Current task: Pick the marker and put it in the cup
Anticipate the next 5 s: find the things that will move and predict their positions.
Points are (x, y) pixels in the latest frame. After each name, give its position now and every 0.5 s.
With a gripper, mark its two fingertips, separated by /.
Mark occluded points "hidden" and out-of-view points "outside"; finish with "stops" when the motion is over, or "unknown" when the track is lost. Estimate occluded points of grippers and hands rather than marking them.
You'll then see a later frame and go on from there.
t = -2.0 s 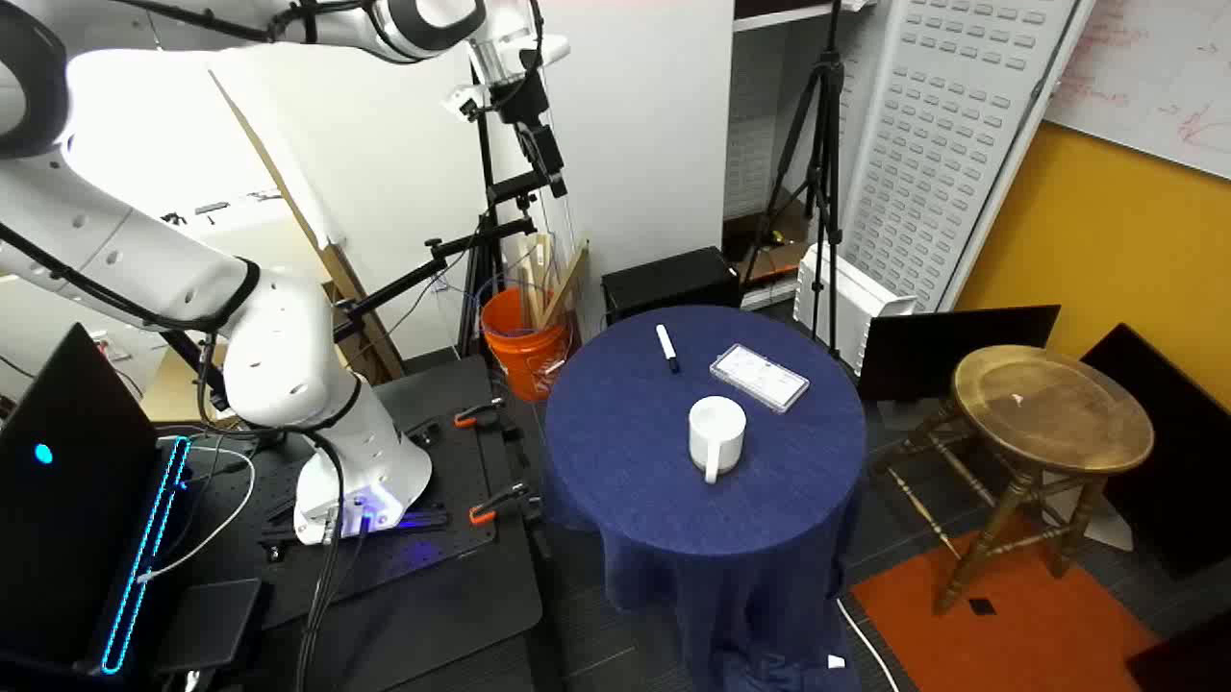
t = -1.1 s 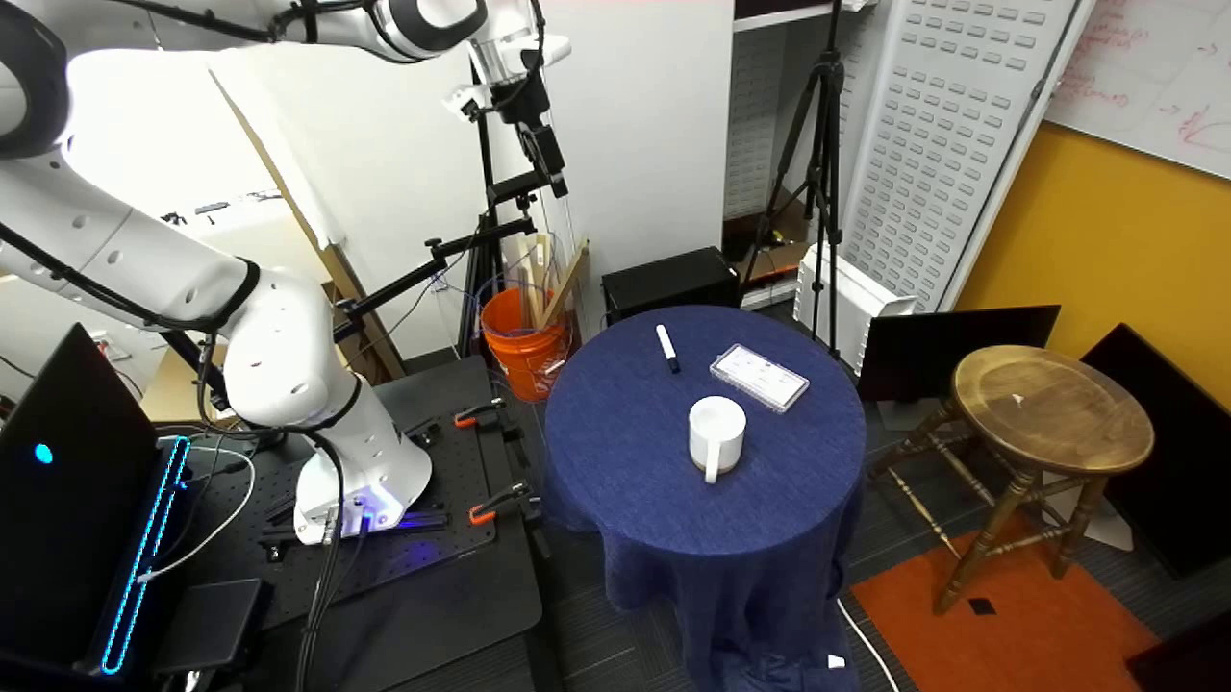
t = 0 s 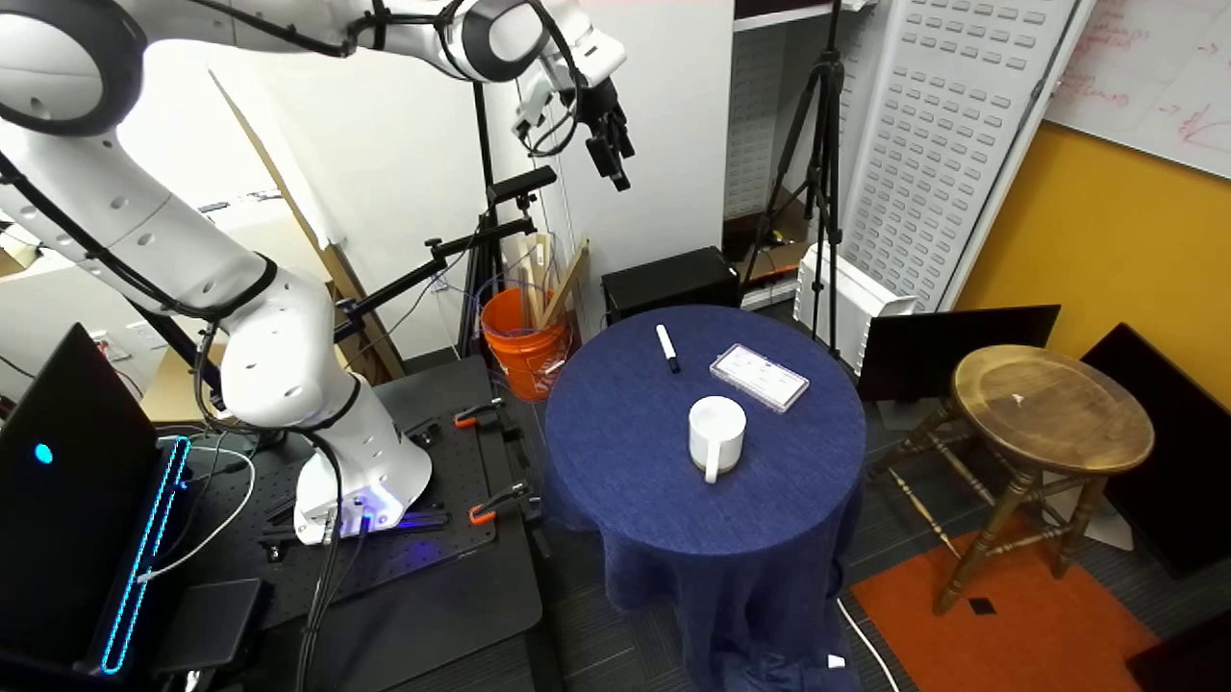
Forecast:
gripper: (625, 186)/(628, 156) (650, 215)/(667, 182) (650, 221)/(668, 189) (660, 227)/(679, 193) (658, 256)/(680, 222) (647, 273)/(674, 243) (656, 284)/(688, 258) (664, 307)/(698, 285) (663, 324)/(696, 304) (662, 329)/(695, 309) (657, 336)/(690, 318)

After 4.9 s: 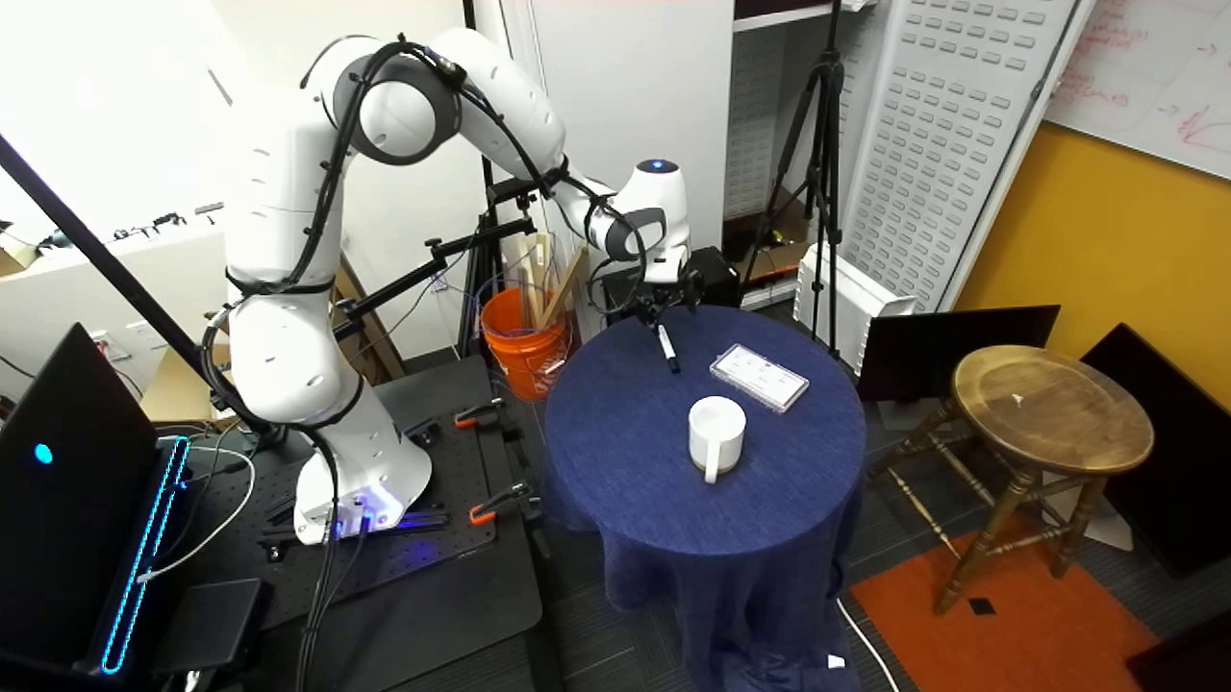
white marker with black cap: (667, 348) (667, 348) (667, 348) (668, 348) (671, 348) (671, 348) (673, 336) (686, 320) (699, 308) (712, 300) (725, 303)
gripper: (659, 333)/(692, 315) (656, 345)/(689, 327) (655, 352)/(688, 336) (656, 355)/(682, 343) (667, 352)/(674, 349) (667, 350)/(674, 347) (670, 341)/(677, 337) (684, 327)/(692, 323) (697, 313)/(705, 308) (716, 307)/(724, 301) (726, 311)/(735, 305)

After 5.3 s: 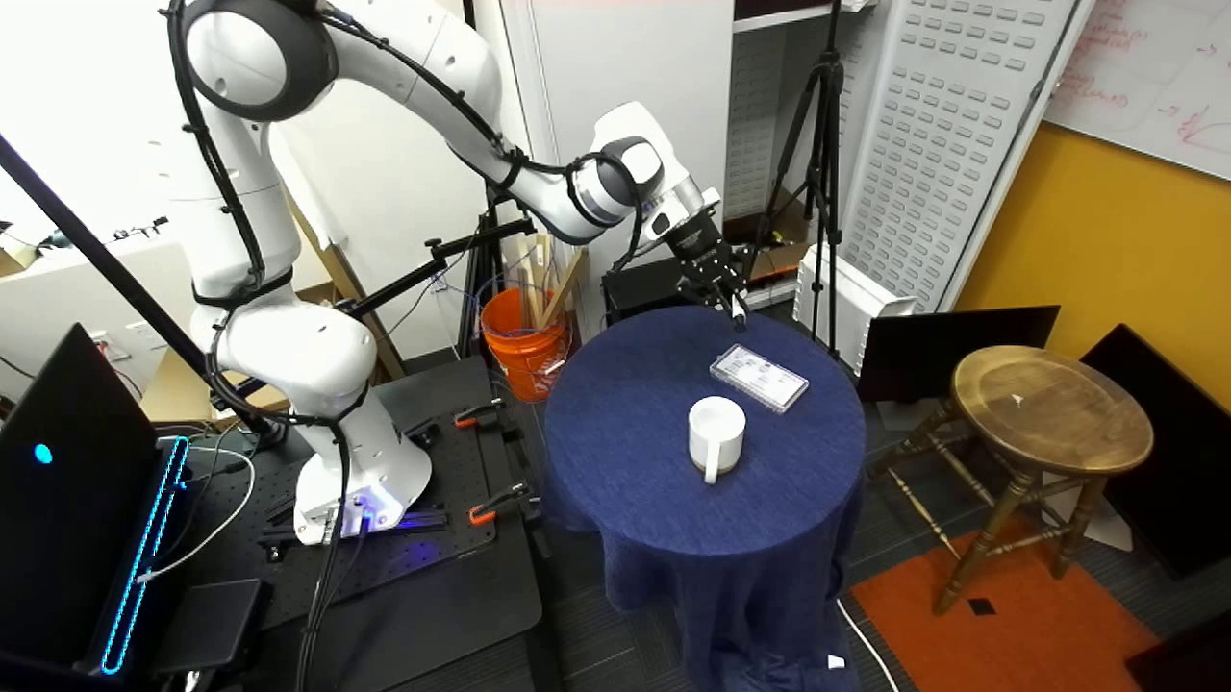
white marker with black cap: (735, 306) (727, 323) (700, 346) (694, 359) (692, 371) (703, 377) (716, 384) (712, 389) (711, 397) (711, 405) (719, 411)
gripper: (736, 316)/(747, 310) (728, 330)/(739, 325) (700, 353)/(712, 349) (687, 371)/(699, 369) (688, 383)/(700, 381) (701, 384)/(713, 382) (713, 396)/(726, 394) (706, 398)/(719, 398) (708, 404)/(721, 405) (702, 415)/(715, 417) (714, 415)/(727, 417)

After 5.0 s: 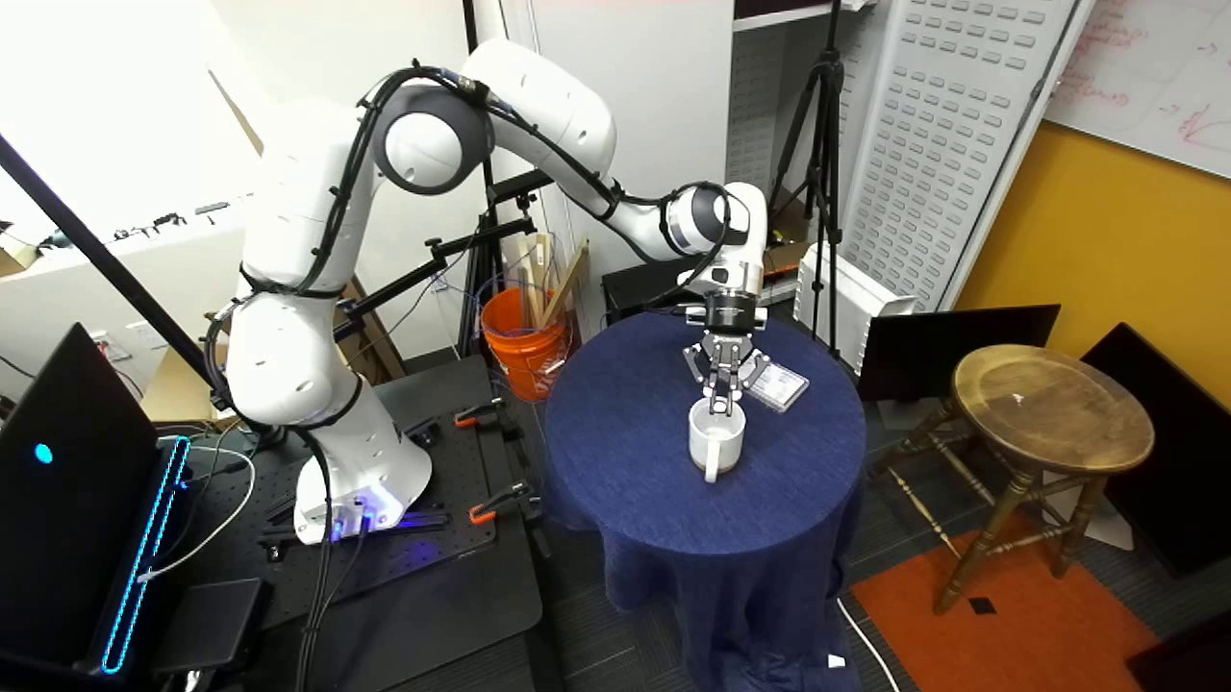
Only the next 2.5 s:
gripper: (714, 415)/(727, 417) (708, 406)/(745, 410) (700, 389)/(757, 394) (703, 351)/(760, 348) (733, 315)/(786, 301) (749, 296)/(798, 276)

